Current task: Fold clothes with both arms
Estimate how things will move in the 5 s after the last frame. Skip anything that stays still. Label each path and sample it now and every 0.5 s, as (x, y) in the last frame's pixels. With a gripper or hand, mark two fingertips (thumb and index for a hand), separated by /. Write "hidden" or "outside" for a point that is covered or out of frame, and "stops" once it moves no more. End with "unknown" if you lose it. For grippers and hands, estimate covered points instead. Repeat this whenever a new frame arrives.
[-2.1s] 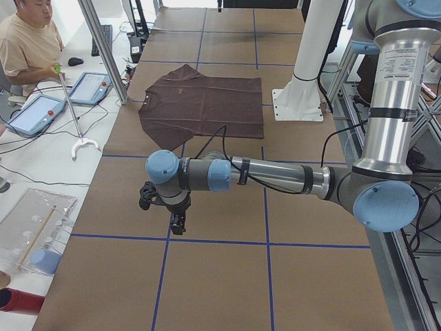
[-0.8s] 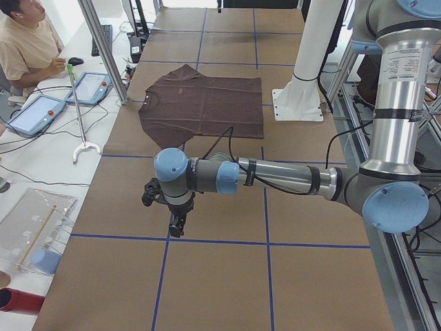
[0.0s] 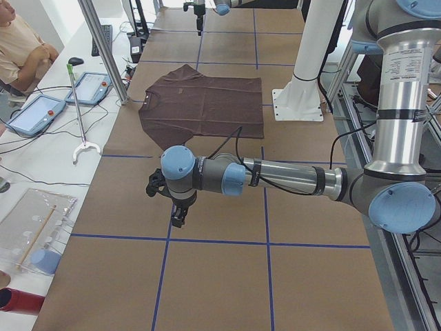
human hand on the left: (47, 47)/(50, 52) (37, 45)/(41, 51) (28, 43)/(33, 49) stops
robot's left gripper: (182, 222)/(192, 199) (184, 220)/(193, 197) (184, 220)/(194, 197) (184, 220)/(194, 197) (184, 219)/(194, 197) (184, 220)/(194, 197) (183, 218)/(193, 196) (170, 195)/(181, 174) (169, 161)/(175, 143) (172, 149)/(174, 135) (169, 151)/(171, 139)
robot's right gripper: (201, 34)/(202, 29) (184, 52)/(187, 47) (183, 65)/(187, 60) (185, 66)/(187, 63) (184, 66)/(184, 65) (180, 76)/(180, 75) (178, 81)/(179, 81) (179, 76)/(183, 72) (195, 62)/(199, 57) (205, 55)/(208, 51) (206, 55)/(209, 50)

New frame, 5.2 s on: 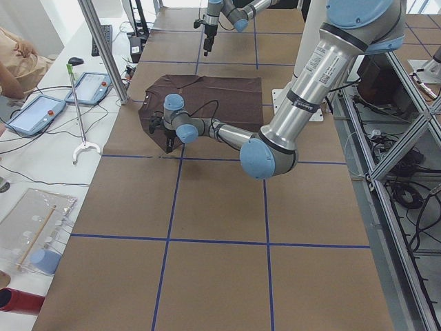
human hand on the left: (27, 45)/(32, 50) (27, 45)/(32, 50) (26, 45)/(32, 50) (24, 45)/(29, 50) (15, 46)/(18, 47) (5, 48)/(7, 44) (15, 46)/(19, 48) (23, 45)/(28, 50) stops
robot's left gripper: (169, 152)/(171, 141) (170, 154)/(172, 145) (169, 154)/(171, 146) (167, 154)/(169, 147) (167, 154)/(168, 147) (167, 152)/(167, 150) (165, 140)/(165, 140) (165, 119)/(165, 118) (170, 115)/(170, 115) (174, 118)/(174, 117) (182, 114)/(180, 104)

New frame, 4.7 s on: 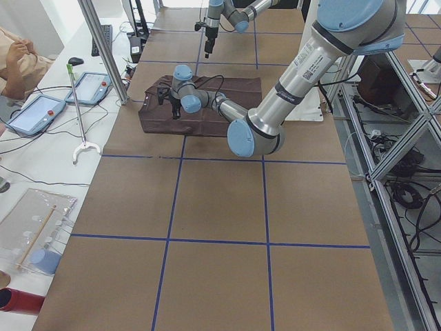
human hand on the left: (23, 45)/(29, 51) (22, 44)/(28, 50) (22, 44)/(27, 49) (21, 43)/(27, 49) (21, 43)/(27, 49) (21, 44)/(27, 50) (21, 45)/(26, 51) (21, 46)/(26, 52) (20, 46)/(26, 52) (19, 47)/(24, 53) (16, 51)/(21, 56)
robot's left gripper: (175, 118)/(174, 113) (192, 111)/(191, 98) (206, 111)/(205, 98) (208, 114)/(207, 100) (208, 113)/(207, 99) (209, 113)/(207, 99) (209, 112)/(207, 98) (219, 110)/(217, 96) (249, 124)/(244, 111) (264, 135)/(258, 123) (267, 140)/(261, 129)
robot's right gripper: (207, 57)/(211, 52) (217, 67)/(222, 62) (244, 76)/(250, 70) (253, 78)/(259, 72) (255, 80)/(261, 75) (256, 80)/(261, 76) (258, 79)/(259, 78) stops

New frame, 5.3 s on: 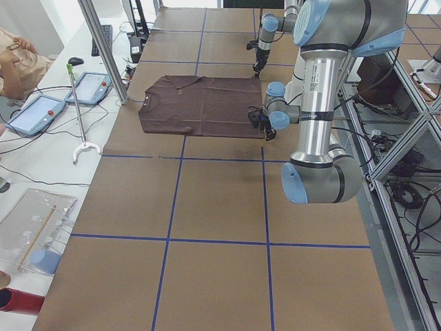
dark brown T-shirt: (202, 106) (202, 106) (202, 106) (203, 106) (209, 104) (215, 102) (207, 103) (198, 103) (191, 104) stops
human hand on the left: (14, 53)/(19, 59) (17, 47)/(24, 52) (18, 44)/(24, 49) (12, 48)/(17, 53) (15, 48)/(20, 53) (17, 48)/(23, 52) (14, 45)/(16, 47) (11, 42)/(9, 42) (9, 41)/(5, 39) (15, 44)/(16, 45) (21, 47)/(27, 51)
robot's left gripper: (267, 140)/(262, 130) (267, 140)/(262, 132) (265, 138)/(263, 134) (264, 133)/(264, 133) (268, 124)/(268, 124) (278, 112)/(278, 112) (251, 104)/(251, 104) (205, 108)/(205, 108) (179, 118)/(179, 118) (169, 123)/(169, 123) (167, 125)/(166, 124)
robot's right gripper: (257, 76)/(257, 76) (256, 75)/(257, 75) (256, 75)/(256, 75) (256, 75)/(256, 75) (260, 71)/(260, 71) (266, 62)/(266, 62) (244, 57)/(244, 57) (211, 60)/(211, 60) (189, 62)/(189, 62) (180, 67)/(180, 67) (177, 70)/(178, 69)

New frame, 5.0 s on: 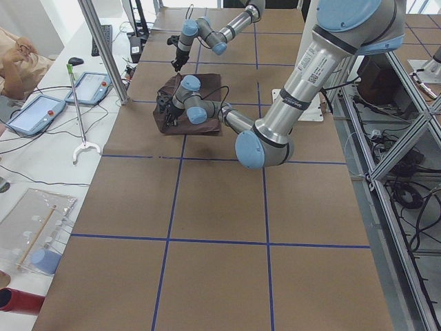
dark brown T-shirt: (188, 105) (188, 105) (188, 105) (188, 105) (188, 105) (203, 99) (219, 93) (230, 91) (242, 88) stops
human hand on the left: (21, 47)/(28, 52) (19, 44)/(26, 49) (18, 44)/(24, 49) (16, 45)/(21, 50) (14, 45)/(19, 51) (15, 46)/(20, 51) (17, 45)/(22, 50) (15, 44)/(20, 49) (13, 44)/(17, 48) stops
robot's left gripper: (167, 125)/(166, 124) (169, 122)/(167, 115) (171, 123)/(170, 116) (171, 123)/(170, 116) (172, 123)/(170, 116) (172, 123)/(170, 116) (178, 115)/(176, 107) (194, 107)/(192, 93) (218, 112)/(212, 97) (237, 124)/(231, 111) (239, 123)/(236, 115)
robot's right gripper: (177, 70)/(178, 69) (186, 69)/(192, 67) (210, 71)/(217, 69) (215, 75)/(222, 72) (218, 75)/(220, 74) (222, 73)/(222, 72) (259, 65)/(259, 65) (279, 63)/(279, 63) (277, 64)/(280, 60) (263, 61)/(270, 55) (260, 61)/(267, 55)

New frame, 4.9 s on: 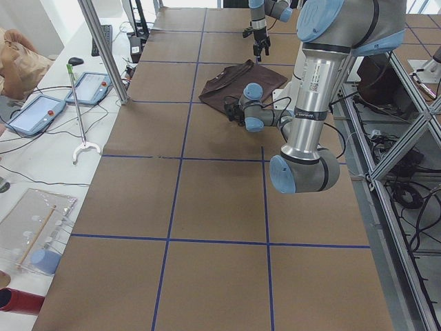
dark brown T-shirt: (243, 88) (243, 88) (236, 90) (225, 94) (213, 97) (204, 100) stops
human hand on the left: (12, 45)/(17, 50) (6, 36)/(10, 37) (7, 37)/(11, 38) (13, 43)/(19, 48) (14, 43)/(19, 48) (15, 44)/(20, 49) (19, 48)/(25, 54) (23, 52)/(29, 58) (26, 55)/(32, 61) (23, 51)/(29, 57) (21, 48)/(27, 54)
robot's left gripper: (239, 124)/(235, 114) (238, 118)/(237, 117) (227, 113)/(226, 113) (185, 109)/(185, 108) (163, 108)/(163, 108) (159, 108)/(159, 107) (170, 113)/(169, 103) (172, 112)/(171, 101) (173, 112)/(171, 101) (173, 110)/(172, 99) (175, 107)/(174, 95)
robot's right gripper: (260, 61)/(268, 55) (260, 61)/(267, 55) (258, 63)/(265, 57) (252, 65)/(260, 60) (245, 66)/(253, 62) (237, 72)/(245, 68) (235, 82)/(239, 75) (238, 88)/(240, 79) (238, 89)/(239, 79) (240, 79)/(240, 69) (237, 81)/(242, 73)

